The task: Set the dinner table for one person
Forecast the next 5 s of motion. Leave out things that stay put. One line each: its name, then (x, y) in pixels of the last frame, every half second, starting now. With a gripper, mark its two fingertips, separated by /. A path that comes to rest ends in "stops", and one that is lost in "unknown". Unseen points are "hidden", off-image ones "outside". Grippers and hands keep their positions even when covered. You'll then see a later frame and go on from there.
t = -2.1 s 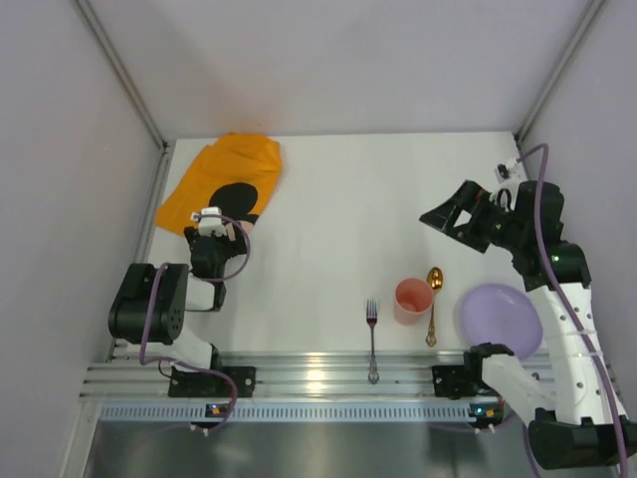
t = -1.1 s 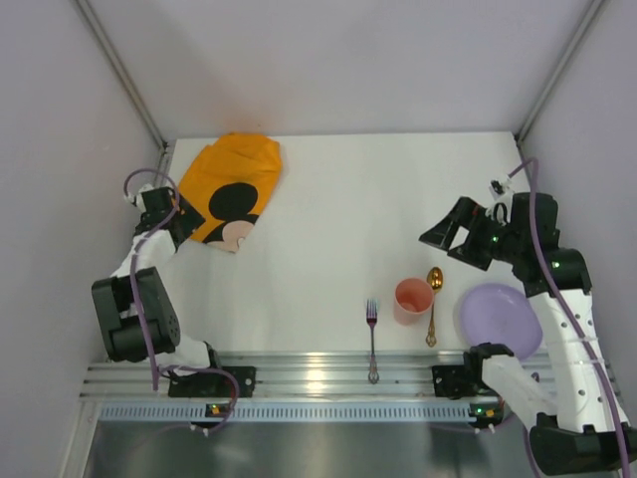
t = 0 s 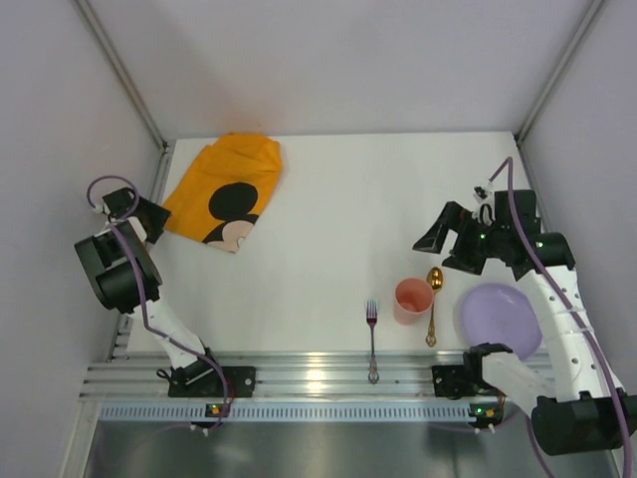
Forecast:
orange Mickey Mouse placemat: (227, 190) (228, 191) (245, 187) (276, 175) (320, 197) (320, 197) (325, 202) (339, 221) (338, 228) stops
pink cup: (413, 301) (413, 301) (413, 301) (413, 301) (413, 301) (413, 301) (413, 301) (413, 301) (413, 301) (413, 300) (410, 228)
robot's left gripper: (162, 231)/(170, 215) (167, 222)/(167, 222) (183, 195)/(183, 195) (341, 177)/(341, 177) (358, 203)/(391, 208) (257, 199)/(287, 190) (276, 224)/(304, 219) (305, 255)/(335, 256) (301, 252)/(334, 249) (300, 224)/(335, 215) (293, 232)/(328, 226)
robot's right gripper: (415, 247)/(442, 262) (414, 245)/(441, 261) (413, 249)/(440, 264) (417, 249)/(446, 263) (420, 255)/(451, 268) (416, 259)/(448, 269) (409, 253)/(441, 263) (410, 254)/(441, 263) (412, 258)/(444, 266) (422, 293)/(445, 297) (428, 249)/(428, 249)

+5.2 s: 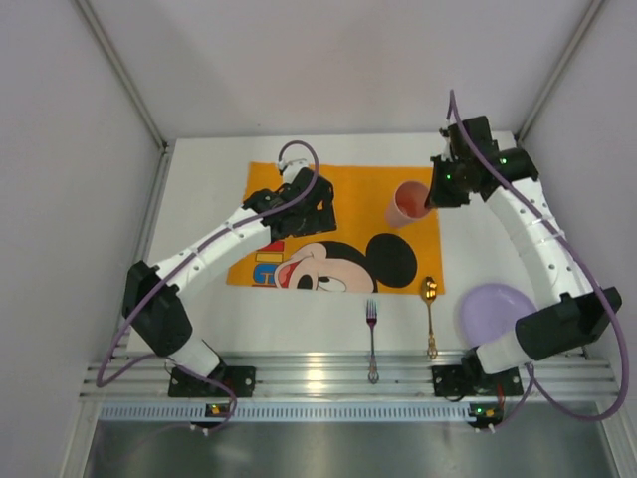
pink cup: (409, 204) (398, 173) (408, 179) stops
purple plate: (501, 321) (501, 321) (501, 321) (501, 321) (501, 321) (512, 320) (510, 233) (393, 201) (343, 218) (328, 222) (323, 222)
robot's left gripper: (292, 230)/(327, 224) (286, 240)/(322, 236) (283, 240)/(318, 236) (296, 243)/(331, 242) (290, 250)/(325, 250) (287, 249)/(322, 250) (282, 246)/(317, 247) (219, 234)/(256, 224) (196, 255)/(234, 241) (198, 257)/(235, 243) (213, 252)/(249, 240)
robot's right gripper: (428, 206)/(428, 206) (415, 174)/(415, 174) (413, 176)/(443, 182) (447, 232)/(478, 245) (457, 277)/(483, 288) (473, 295)/(481, 298) (494, 223)/(494, 223) (356, 169)/(356, 169) (312, 218)/(312, 218) (299, 236)/(319, 228) (407, 249)/(428, 250)

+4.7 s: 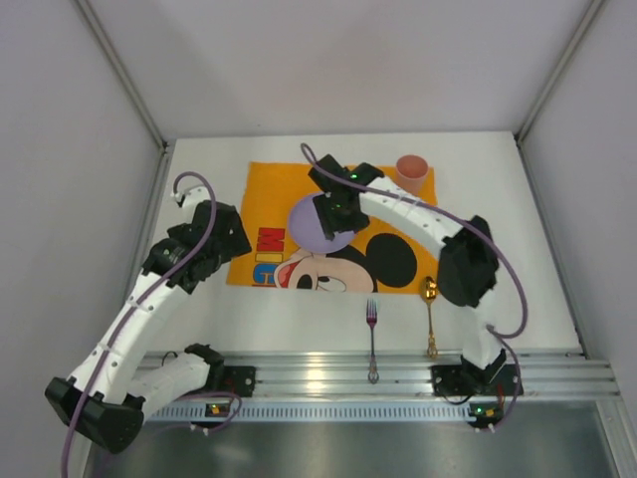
gold spoon: (430, 316) (430, 316) (430, 316) (430, 311) (421, 277) (402, 244) (386, 232) (381, 228) stops
robot's left gripper: (202, 256)/(239, 242) (219, 250)/(254, 239) (218, 256)/(253, 245) (218, 257)/(253, 246) (221, 257)/(256, 247) (231, 253)/(266, 244) (235, 252)/(270, 245) (286, 266)/(319, 270) (354, 303)/(383, 319) (359, 321)/(387, 333) (378, 330)/(380, 331)
robot's right gripper: (333, 237)/(354, 231) (412, 287)/(430, 287) (423, 313)/(433, 315) (431, 316)/(431, 316) (426, 287)/(426, 287) (394, 236)/(394, 236) (384, 226)/(389, 226) (388, 209)/(397, 209) (426, 225)/(436, 226) (430, 239)/(438, 240) (426, 263)/(432, 264)

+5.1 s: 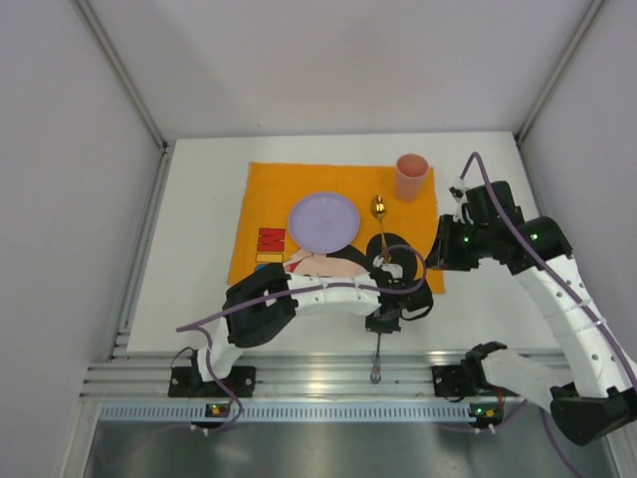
iridescent metal fork: (379, 340) (345, 311) (279, 214) (263, 212) (272, 219) stops
robot's left gripper: (379, 331)/(379, 331) (354, 308)/(354, 308) (276, 199)/(276, 199) (265, 204)/(265, 204) (252, 203)/(270, 204) (232, 190)/(265, 184) (242, 233)/(279, 233) (222, 245)/(260, 240) (204, 243)/(243, 236) (194, 241)/(230, 234) (197, 247)/(230, 241)
robot's right gripper: (426, 265)/(432, 265) (428, 274)/(434, 275) (436, 267)/(440, 267) (435, 264)/(440, 265) (435, 266)/(439, 267) (436, 245)/(474, 248) (473, 287)/(508, 288) (474, 290)/(508, 293) (469, 291)/(502, 294) (471, 288)/(507, 292) (463, 281)/(501, 285)

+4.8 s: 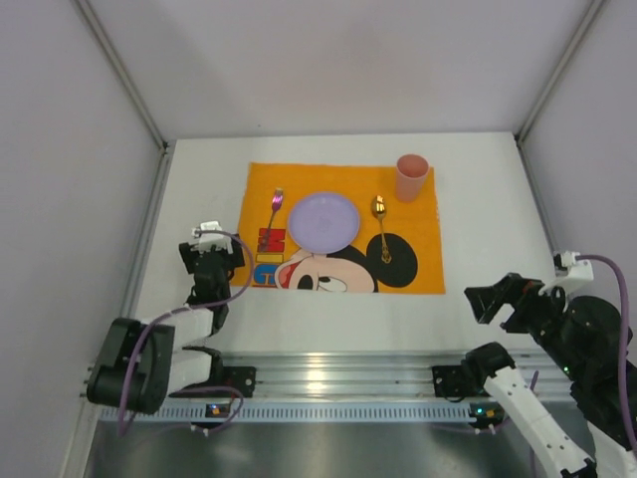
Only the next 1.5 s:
robot's left gripper: (197, 248)/(231, 242) (204, 236)/(236, 231) stops
robot's right gripper: (469, 287)/(505, 290) (463, 257)/(503, 262) (454, 225)/(495, 230) (425, 265)/(456, 269)

